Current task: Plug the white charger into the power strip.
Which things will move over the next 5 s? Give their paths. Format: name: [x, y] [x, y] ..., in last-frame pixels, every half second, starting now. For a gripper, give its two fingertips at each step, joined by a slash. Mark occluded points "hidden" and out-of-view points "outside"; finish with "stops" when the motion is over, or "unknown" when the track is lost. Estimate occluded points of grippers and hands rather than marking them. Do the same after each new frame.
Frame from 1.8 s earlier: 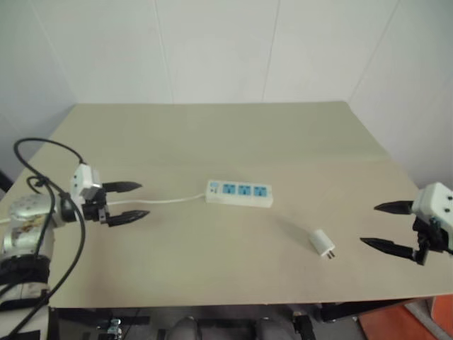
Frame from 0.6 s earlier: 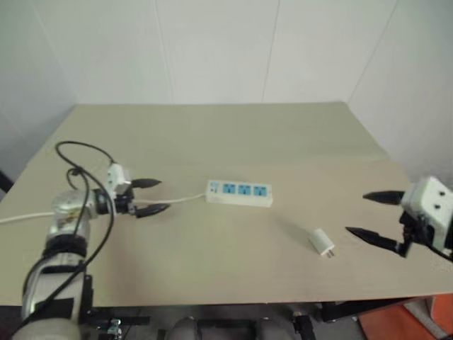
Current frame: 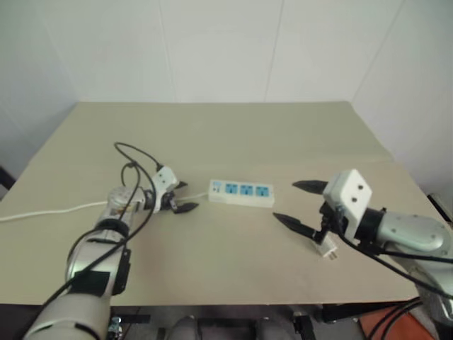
white power strip with blue sockets: [239, 193] [239, 193] [236, 188] [242, 207] [245, 215] [245, 215] [245, 215] [245, 215] [247, 216] [248, 232] [255, 243]
left gripper: [188, 184]/[199, 204] [197, 192]/[201, 198] [197, 199]/[200, 203] [205, 220]/[208, 226] [204, 220]/[210, 237] [206, 210]/[214, 236] [211, 207]/[219, 233] [214, 206]/[222, 233] [216, 208]/[224, 232] [217, 219]/[219, 245] [222, 226]/[223, 254]
right gripper: [292, 184]/[273, 213] [287, 186]/[267, 214] [282, 188]/[263, 216] [274, 191]/[257, 218] [270, 193]/[254, 220] [271, 195]/[255, 222] [272, 196]/[255, 222] [273, 195]/[255, 221] [274, 196]/[257, 223] [300, 188]/[281, 213] [311, 222]/[306, 227]

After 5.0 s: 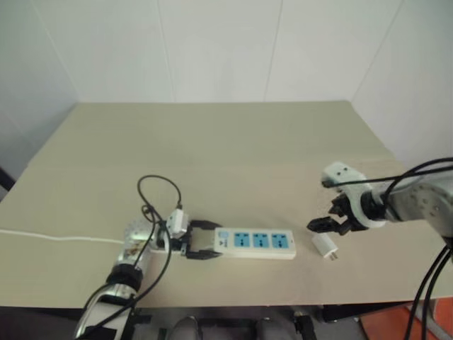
white power strip with blue sockets: [255, 243] [259, 245] [259, 246] [259, 247] [256, 245] [252, 241] [248, 242] [246, 243] stops
white charger: [322, 243] [322, 243] [323, 243] [324, 242] [299, 213] [261, 198] [238, 208] [233, 215] [229, 222] [229, 225] [229, 227]
left gripper: [222, 226]/[223, 254] [226, 229]/[226, 258] [226, 230]/[226, 259] [226, 231]/[226, 260] [223, 229]/[224, 257] [219, 228]/[222, 255] [215, 230]/[219, 256] [213, 231]/[217, 257] stops
right gripper: [311, 222]/[306, 227] [310, 230]/[307, 237] [313, 231]/[309, 238] [315, 232]/[310, 239] [297, 203]/[287, 213] [261, 186]/[252, 197] [237, 195]/[230, 207] [232, 202]/[226, 214] [228, 209]/[223, 222] [227, 213]/[224, 225] [227, 214]/[223, 227]

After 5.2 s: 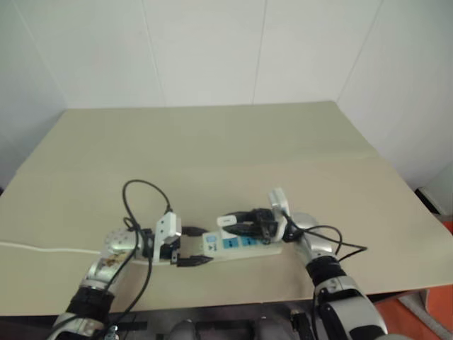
white charger: [228, 227] [228, 227] [226, 229] [229, 231] [230, 232] [229, 232] [229, 233] [229, 235] [233, 236] stops
left gripper: [210, 232]/[214, 259] [210, 232]/[214, 259] [209, 232]/[213, 259] [210, 233]/[214, 259] [210, 233]/[214, 259] [208, 233]/[213, 259] [208, 234]/[212, 260] [208, 235]/[212, 264] [195, 227]/[198, 259] [169, 219]/[170, 252] [161, 227]/[160, 261]
right gripper: [225, 215]/[222, 228] [225, 215]/[222, 227] [223, 218]/[221, 232] [225, 220]/[222, 233] [226, 221]/[224, 234] [226, 221]/[224, 235] [226, 223]/[225, 237] [229, 221]/[230, 242] [257, 212]/[259, 242] [308, 207]/[312, 241] [334, 210]/[341, 248]

